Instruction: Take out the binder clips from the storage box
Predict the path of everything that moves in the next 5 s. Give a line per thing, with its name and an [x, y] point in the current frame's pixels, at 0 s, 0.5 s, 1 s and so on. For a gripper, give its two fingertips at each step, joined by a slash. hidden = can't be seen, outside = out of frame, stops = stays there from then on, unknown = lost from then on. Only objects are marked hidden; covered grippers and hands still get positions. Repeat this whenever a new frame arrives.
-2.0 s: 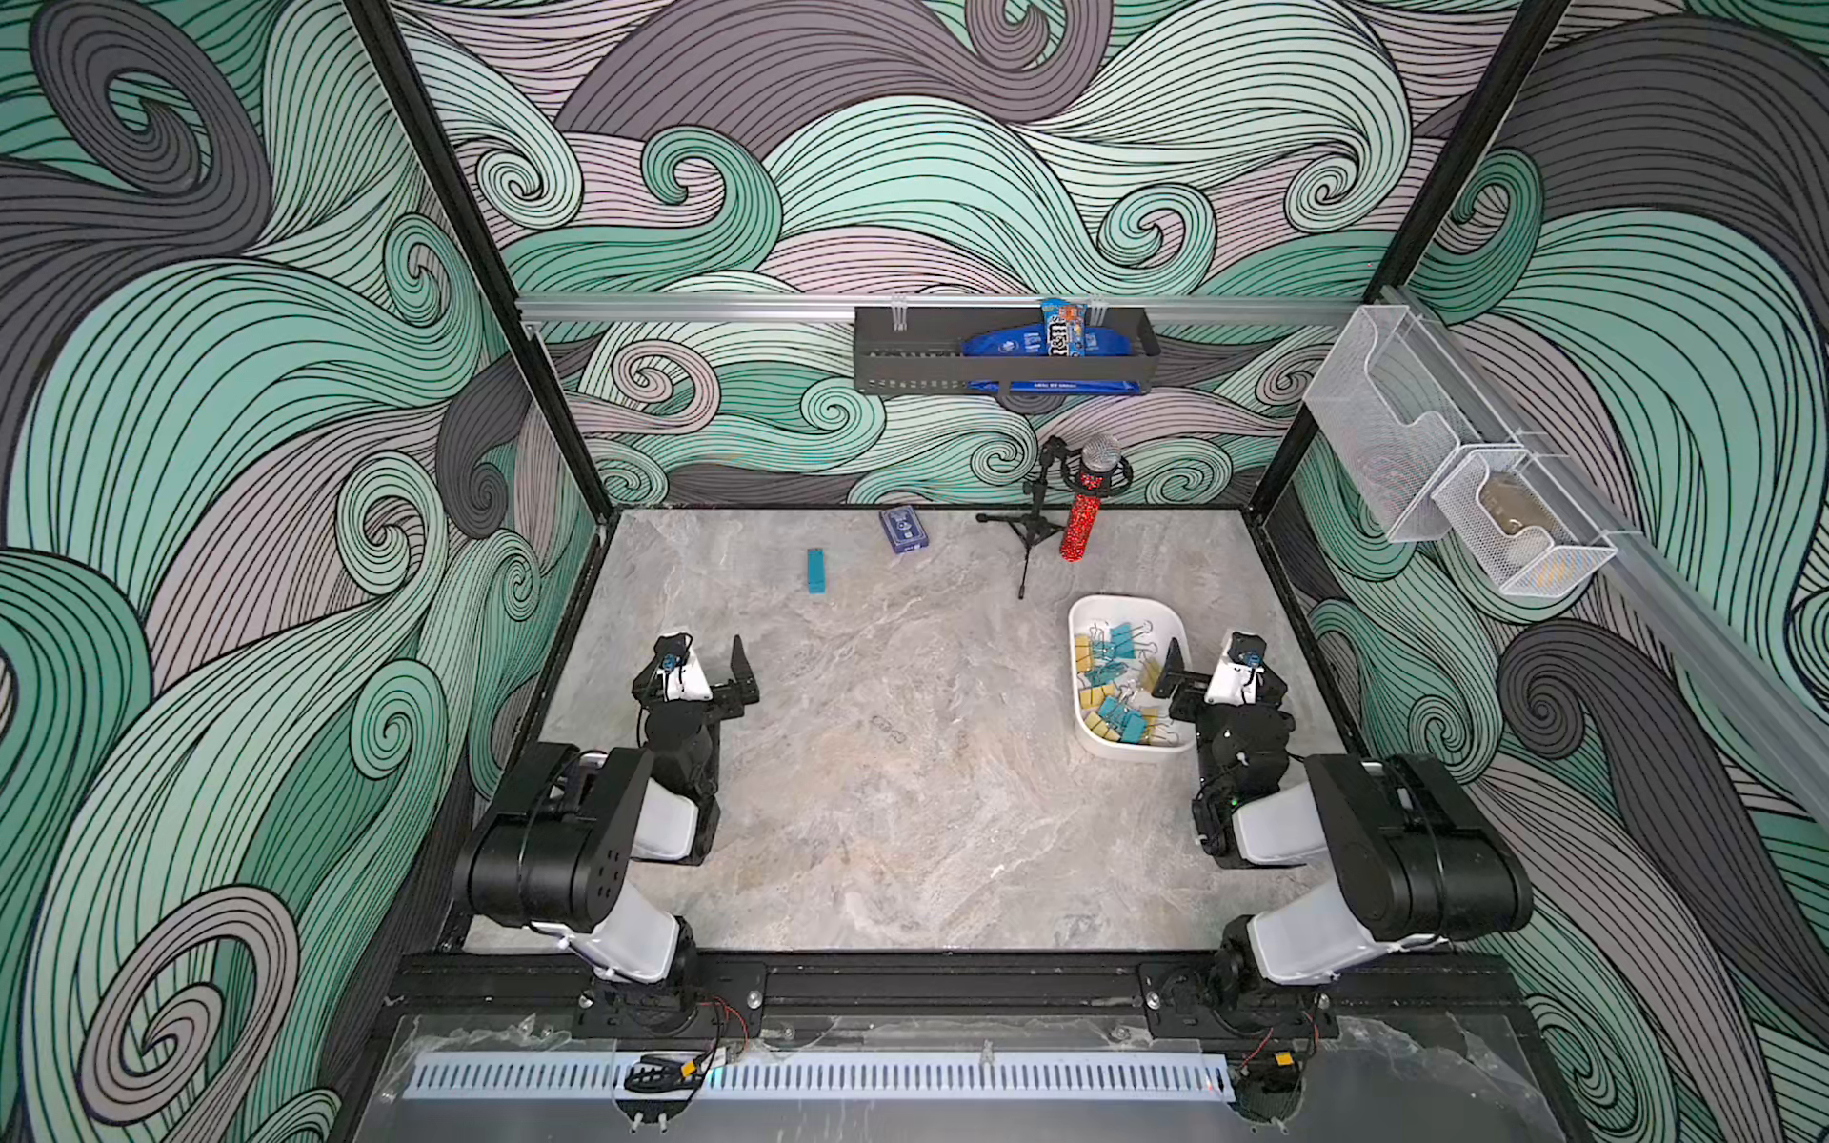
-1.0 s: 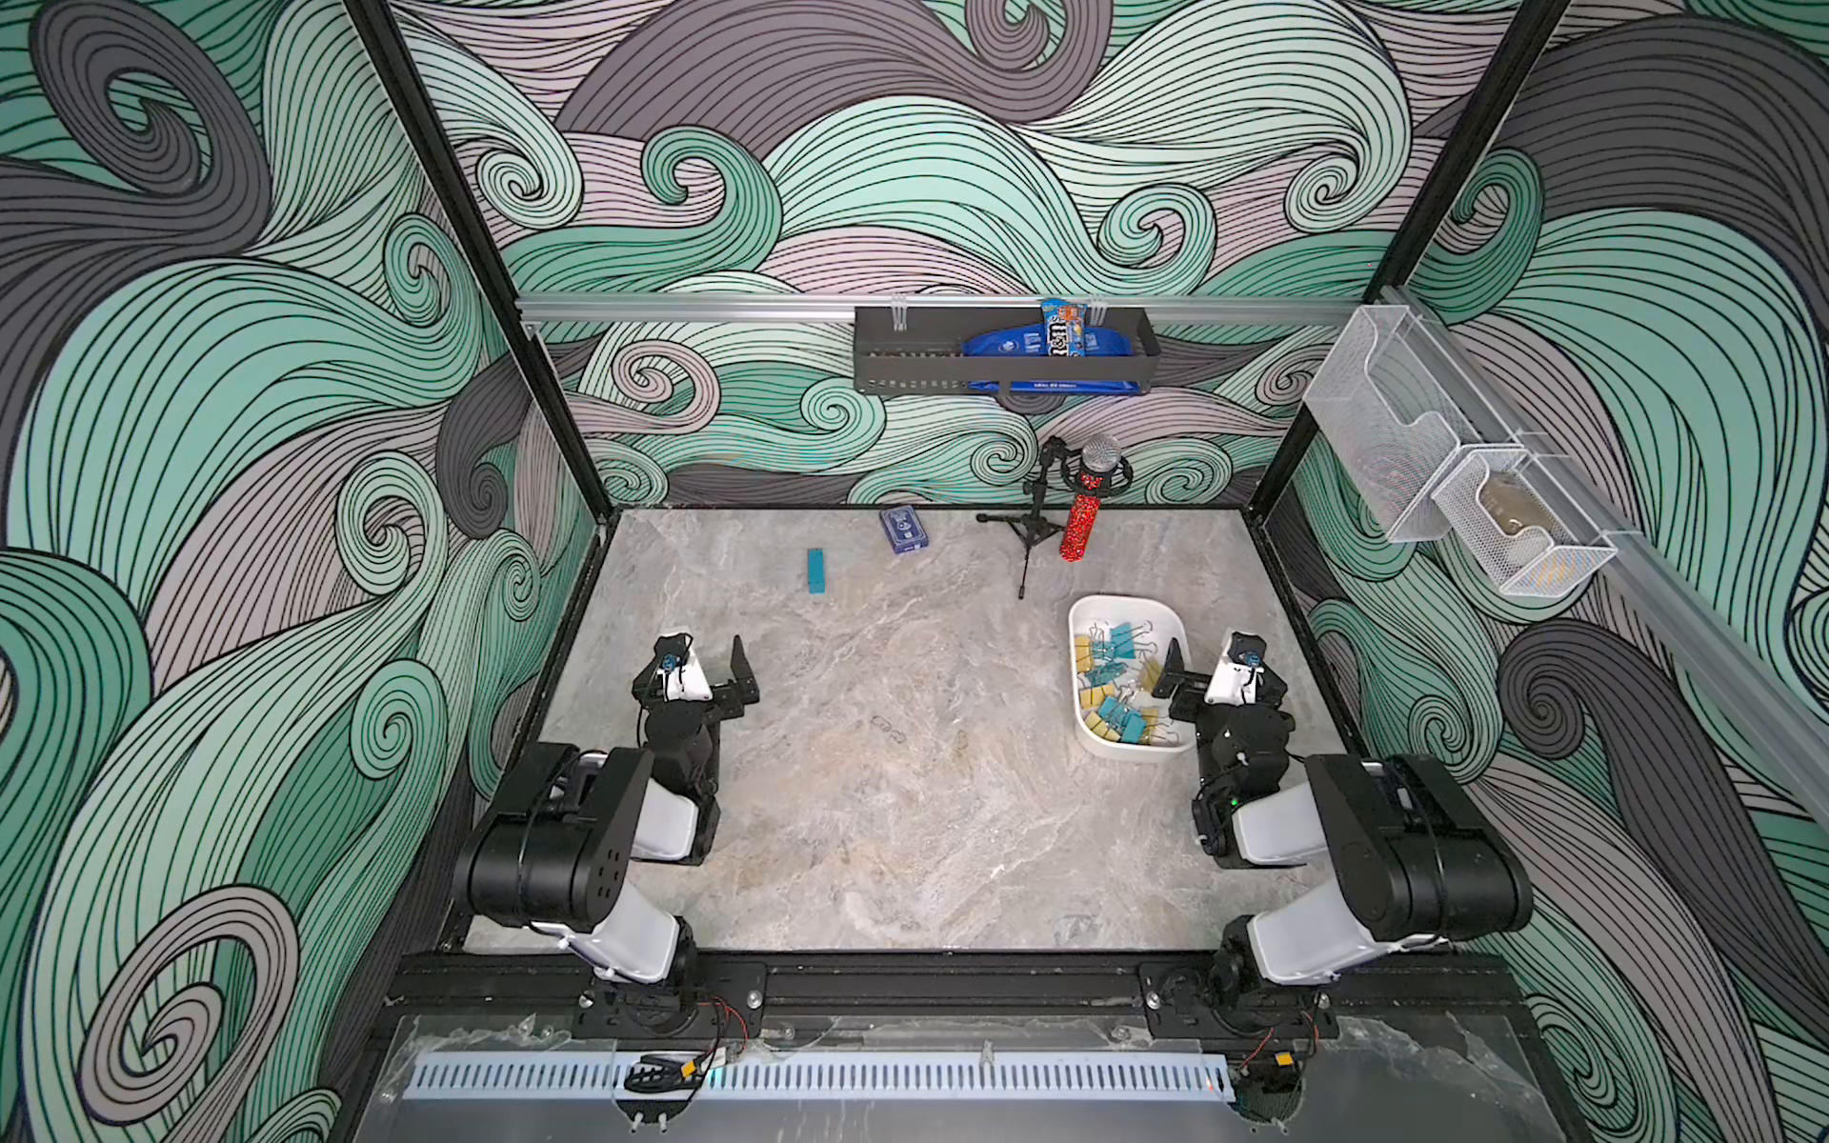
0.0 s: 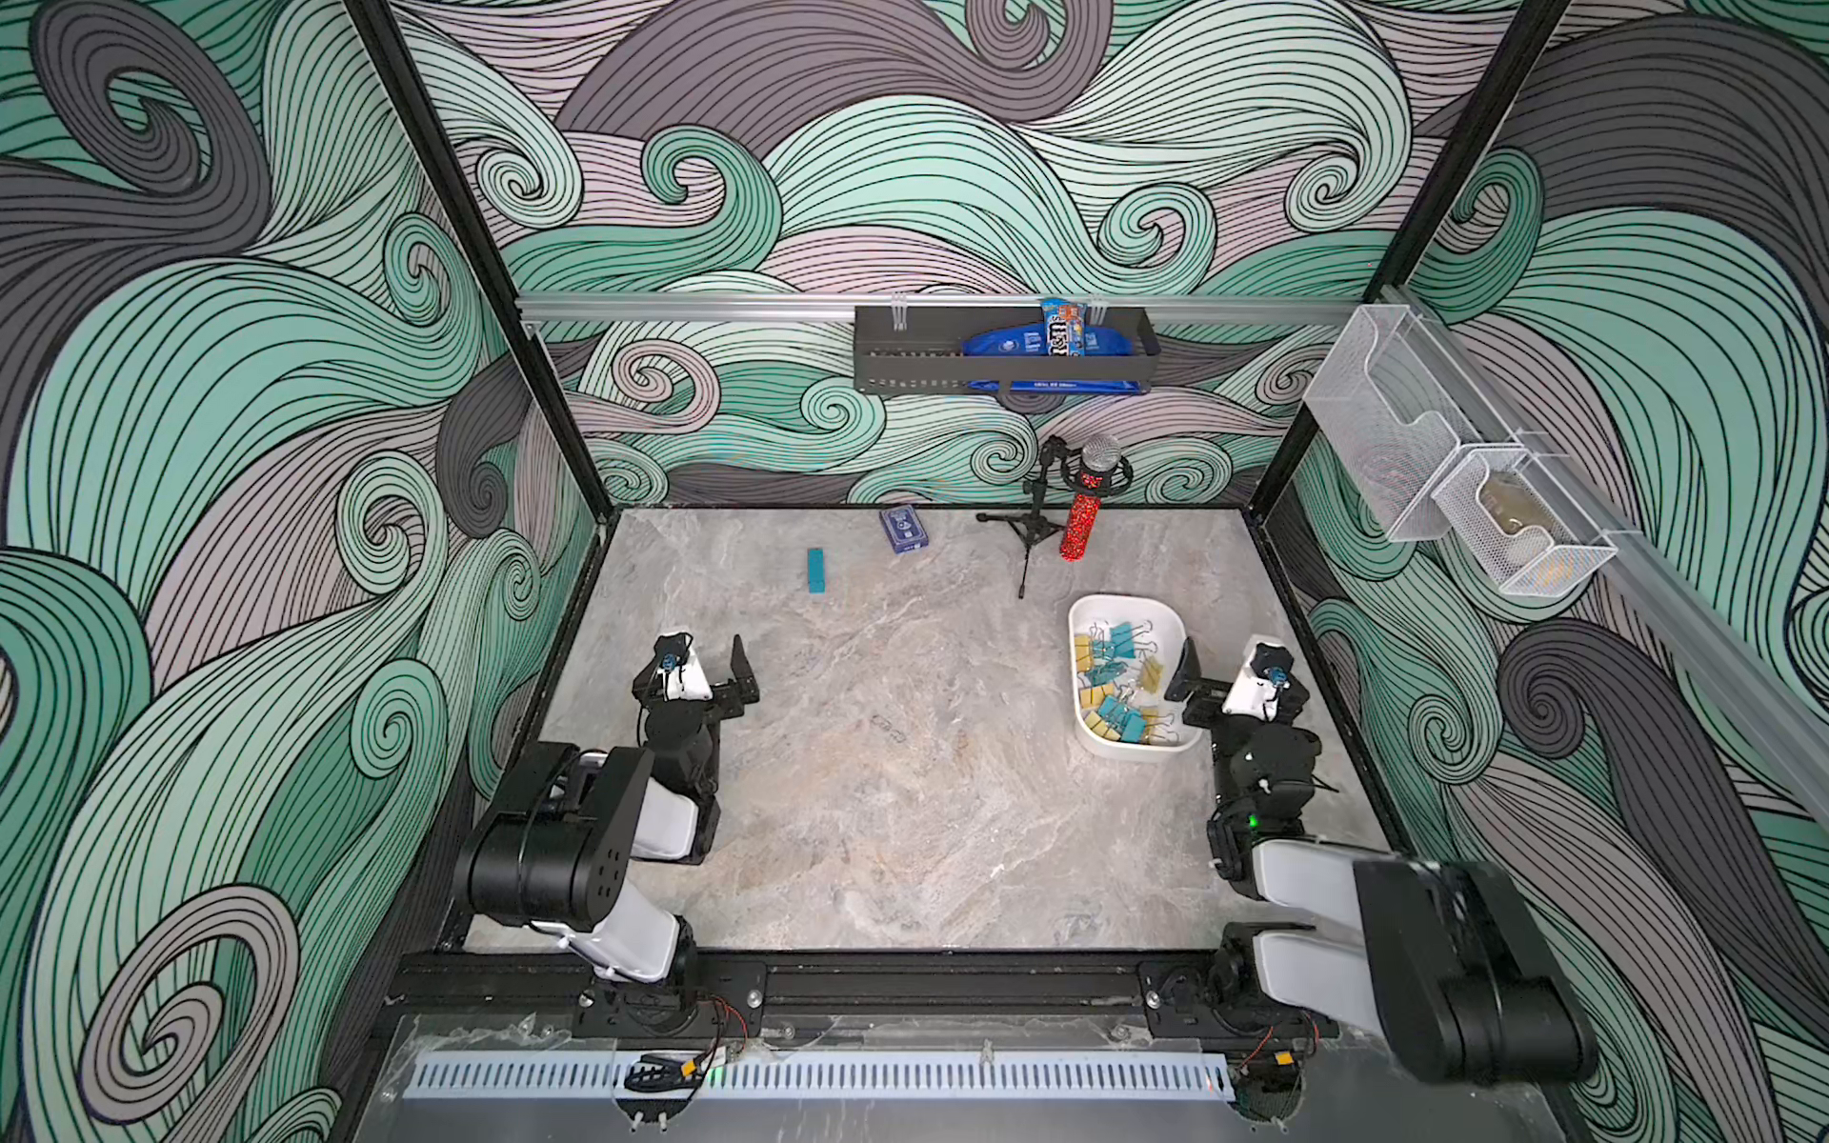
white storage box: [1129, 674] [1129, 674] [1129, 674] [1115, 677] [1100, 680] [1073, 686] [1051, 691] [1050, 690] [1049, 689] [1040, 684] [1017, 672]
yellow binder clip: [1083, 652] [1083, 652] [1083, 652] hidden hidden hidden hidden hidden [1017, 657] [1014, 652] [1007, 638]
yellow binder clip: [1092, 700] [1092, 700] hidden hidden hidden hidden hidden hidden [1003, 706] [994, 698] [966, 678]
yellow binder clip: [1112, 692] [1112, 692] hidden hidden hidden hidden hidden hidden [1023, 700] [1014, 694] [989, 674]
right gripper: [1189, 637]/[1286, 657] [1120, 617]/[1203, 609] [1049, 677]/[1106, 646] [1022, 700]/[1067, 669] [994, 723]/[1029, 692] [971, 712]/[1007, 684] [965, 695]/[1000, 671] [1032, 655]/[1054, 637] [1073, 633]/[1087, 621] stops

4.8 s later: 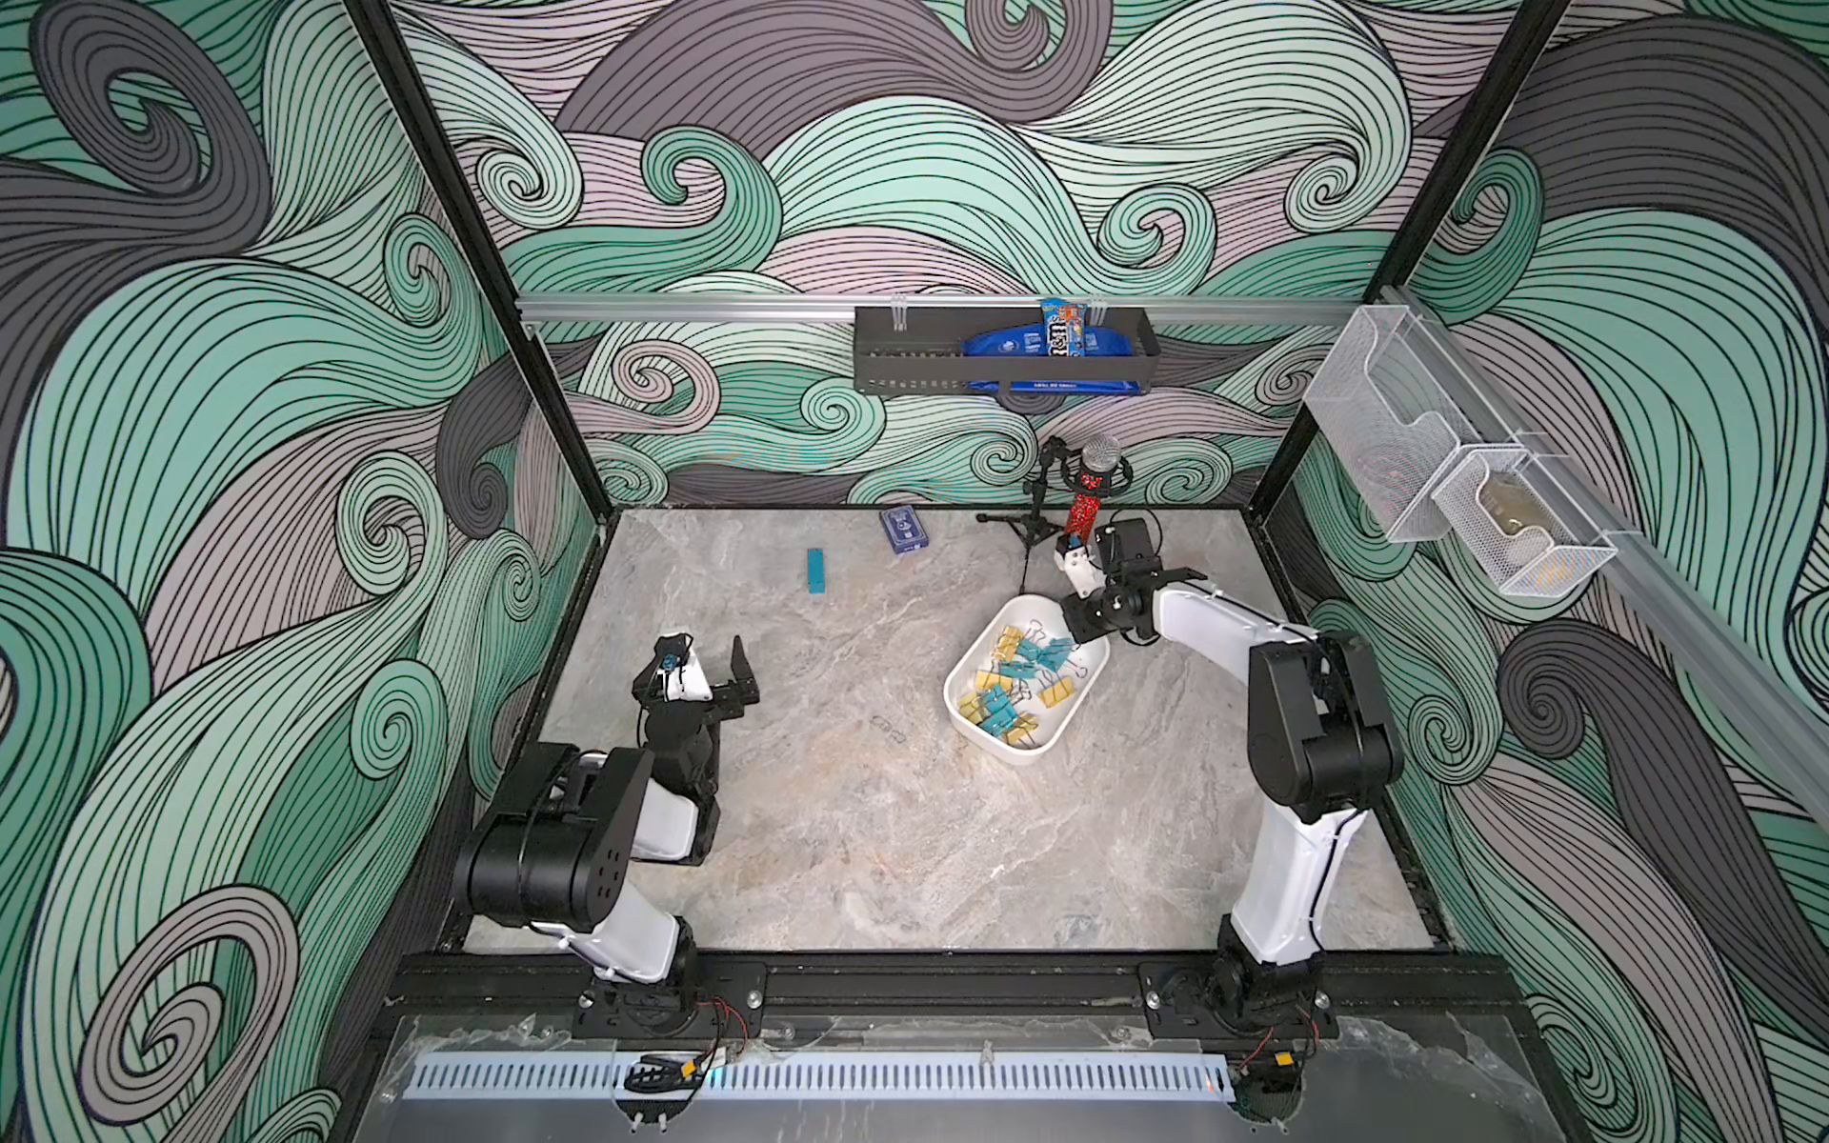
white storage box: [1026, 677] [1003, 663] [1000, 669] stops
yellow binder clip: [980, 686] [946, 666] [943, 663] [935, 667] [928, 671] [920, 674] [932, 674] [932, 674] hidden hidden hidden
yellow binder clip: [1000, 686] [972, 657] [972, 660] [966, 662] [960, 664] [955, 666] [966, 669] [966, 669] hidden hidden hidden
left gripper: [646, 654]/[737, 637] [646, 654]/[737, 637] [646, 654]/[737, 637] [646, 654]/[737, 637] [646, 654]/[737, 637] [646, 654]/[737, 637] [669, 643]/[757, 632] [826, 609]/[903, 643] [933, 630]/[979, 672] [977, 650]/[1004, 682] [988, 654]/[1009, 678]
right gripper: [1075, 632]/[1089, 626] [1072, 640]/[1083, 632] [1075, 660]/[1086, 654] [1066, 660]/[1077, 654] [1057, 660]/[1069, 654] [1049, 660]/[1060, 654] [1057, 669]/[1069, 663] stops

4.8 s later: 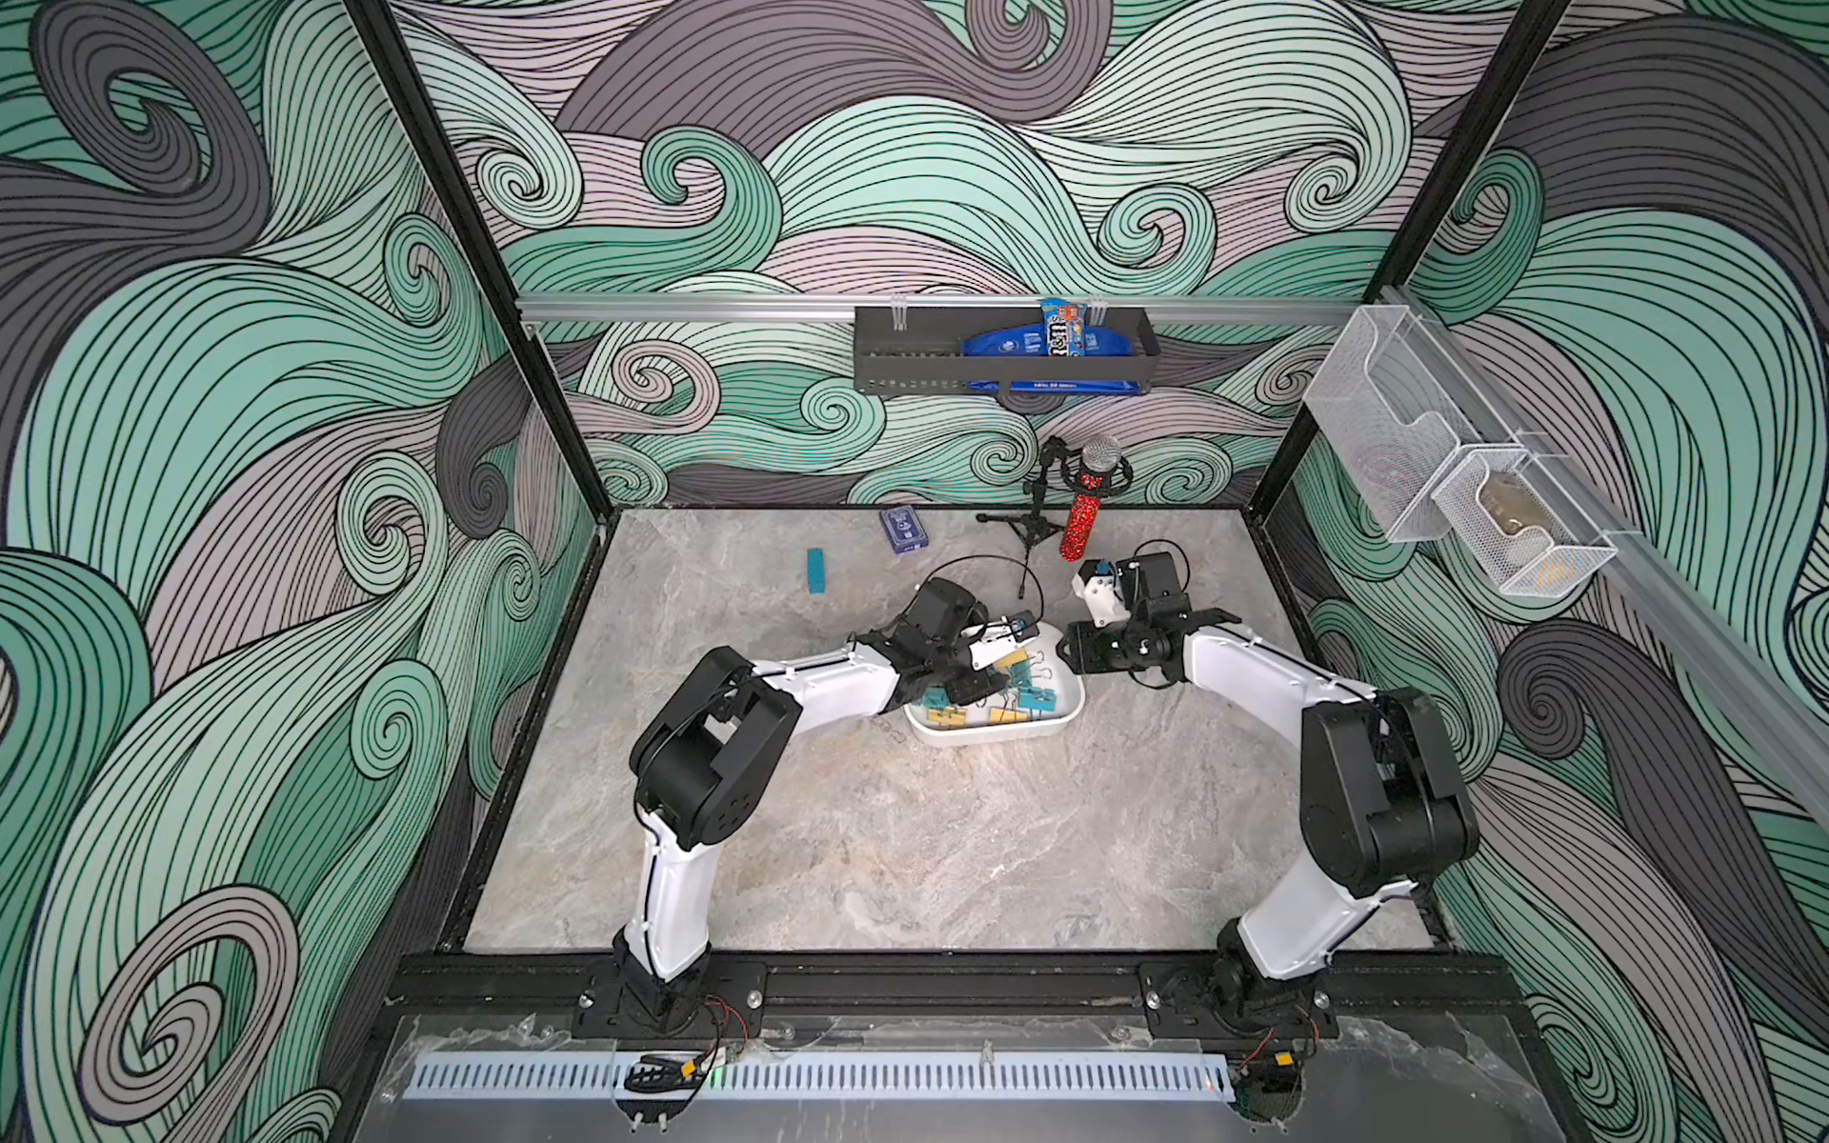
left gripper: [986, 654]/[1009, 680] [992, 654]/[1009, 674] [997, 660]/[1009, 672] [997, 660]/[1009, 672] [989, 655]/[1000, 666] [952, 654]/[963, 666] [880, 723]/[889, 737] [910, 809]/[916, 825] [949, 825]/[955, 842] [994, 812]/[1000, 829] [1017, 804]/[1020, 824]

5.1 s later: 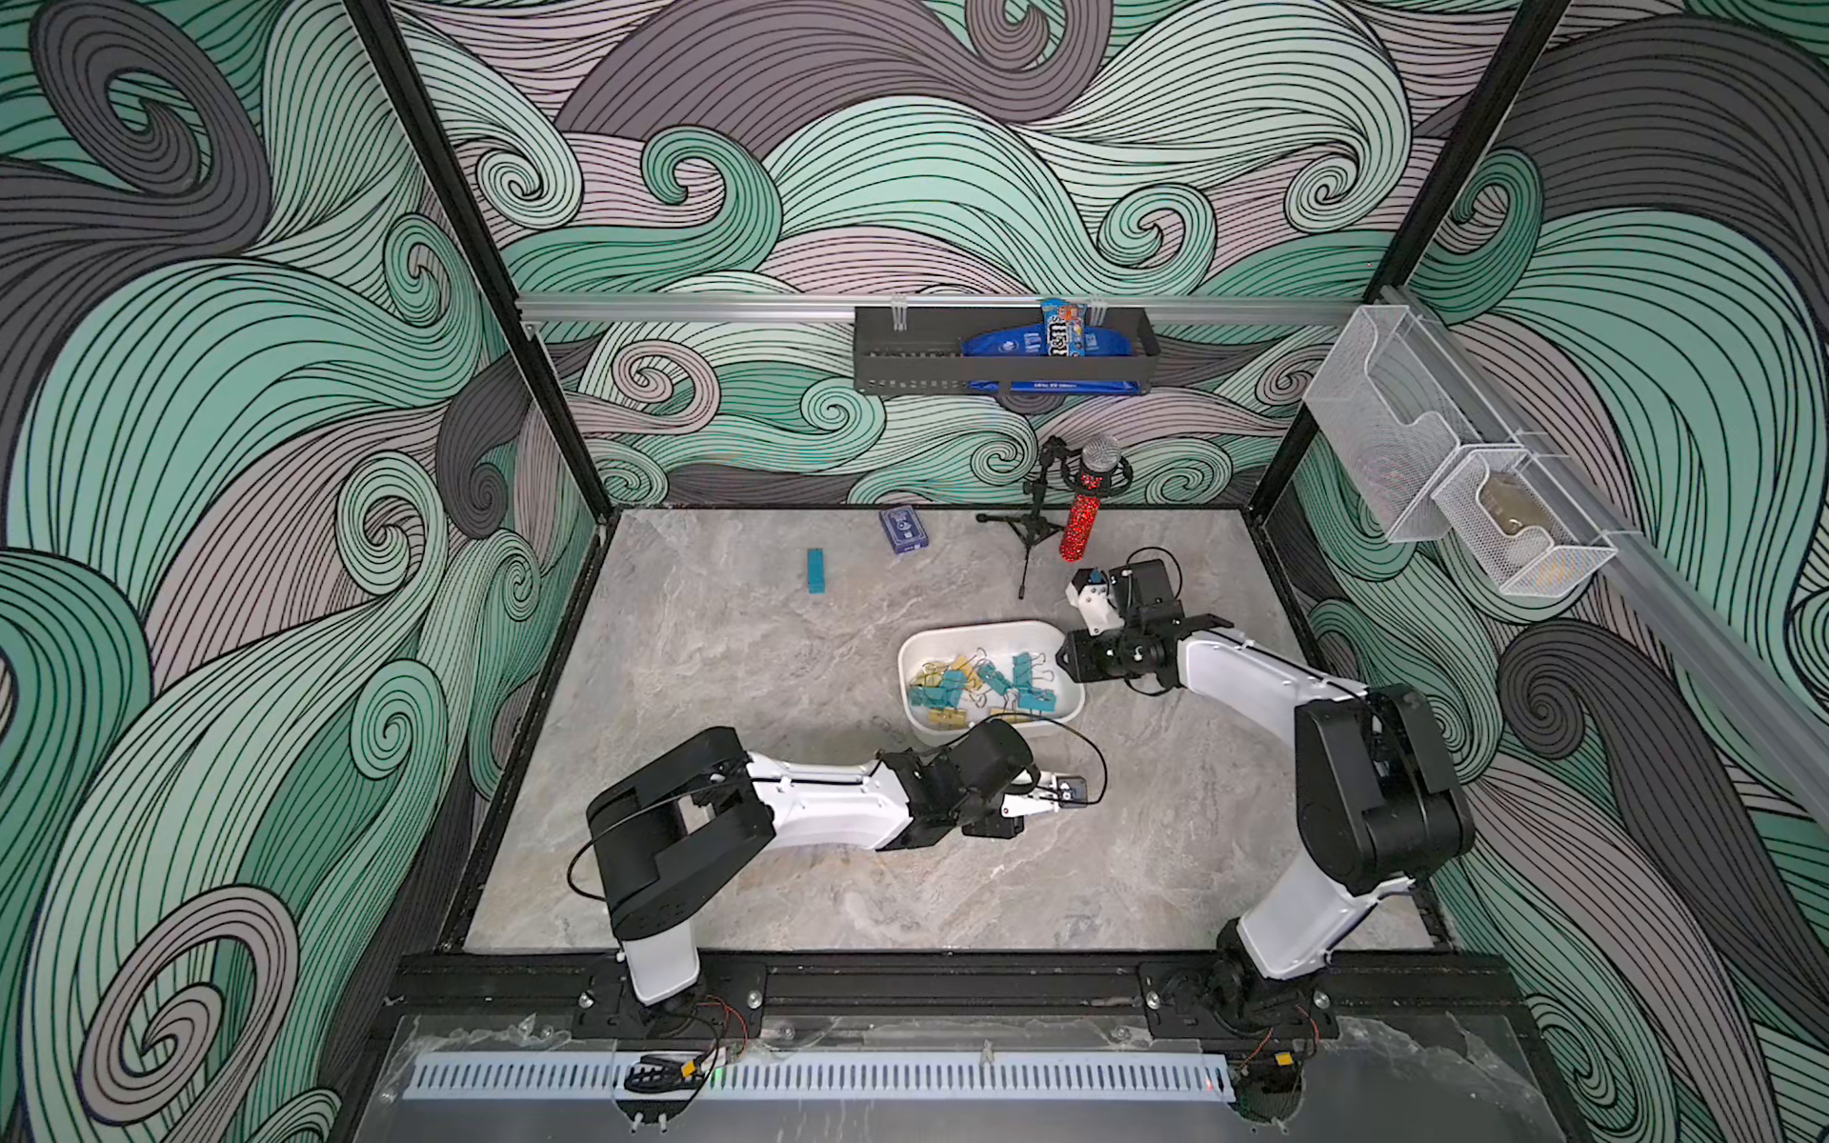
left gripper: [1020, 803]/[1023, 823] [1023, 791]/[1023, 837] [1017, 763]/[1020, 812] [955, 672]/[980, 709] [952, 663]/[980, 689] [949, 666]/[972, 691] [952, 674]/[963, 689] [949, 685]/[960, 699] [957, 688]/[968, 700] [960, 718]/[970, 732] [965, 777]/[971, 794]

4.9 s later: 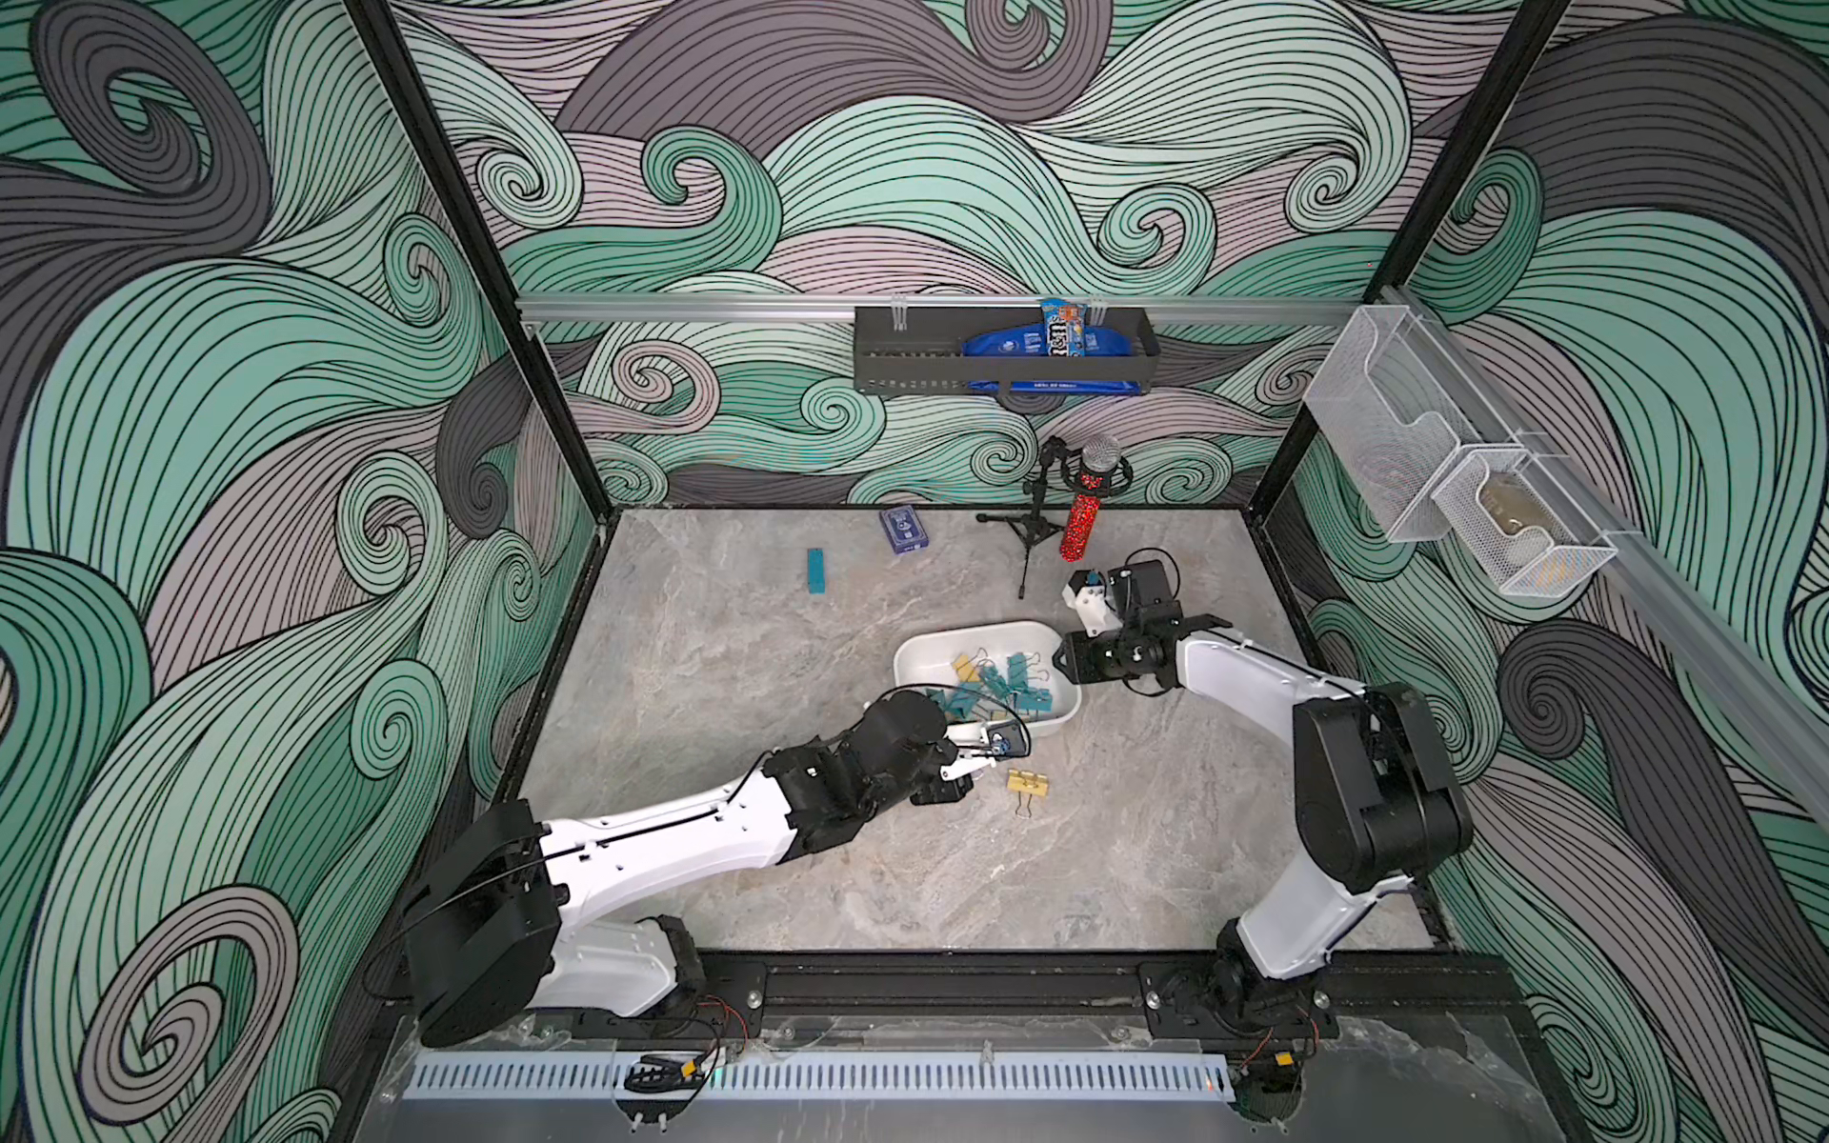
left gripper: [963, 774]/[969, 792] [980, 796]/[985, 813] [990, 800]/[996, 817] [992, 800]/[997, 817] [992, 799]/[997, 818] [992, 793]/[997, 820] [985, 793]/[993, 823] [976, 777]/[984, 808] [972, 705]/[991, 729] [977, 682]/[999, 705] [975, 670]/[998, 691]

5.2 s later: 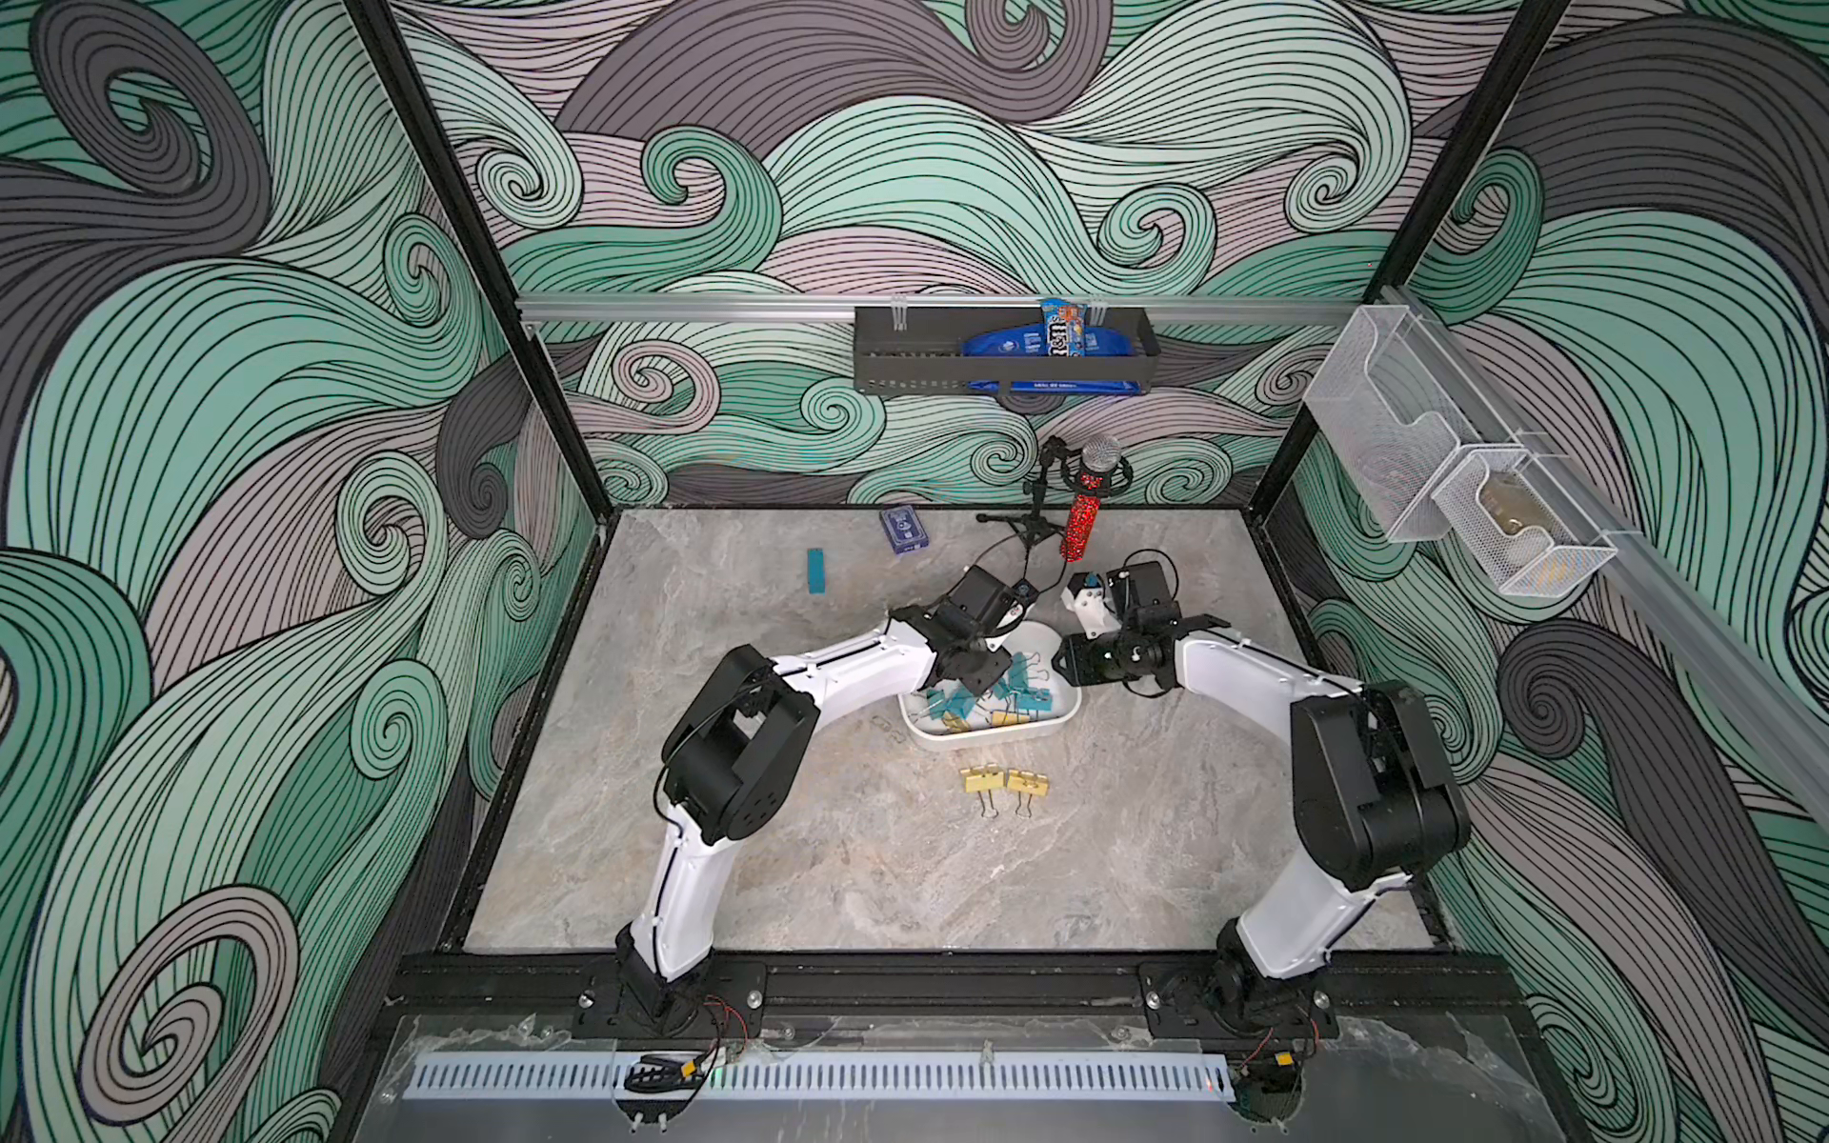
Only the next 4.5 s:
left gripper: [974, 666]/[997, 686] [974, 672]/[992, 689] [974, 675]/[989, 689] [973, 676]/[984, 688] [962, 673]/[973, 684] [941, 685]/[953, 696] [917, 721]/[929, 732] [917, 740]/[929, 752] [952, 733]/[963, 744] [980, 726]/[992, 737]

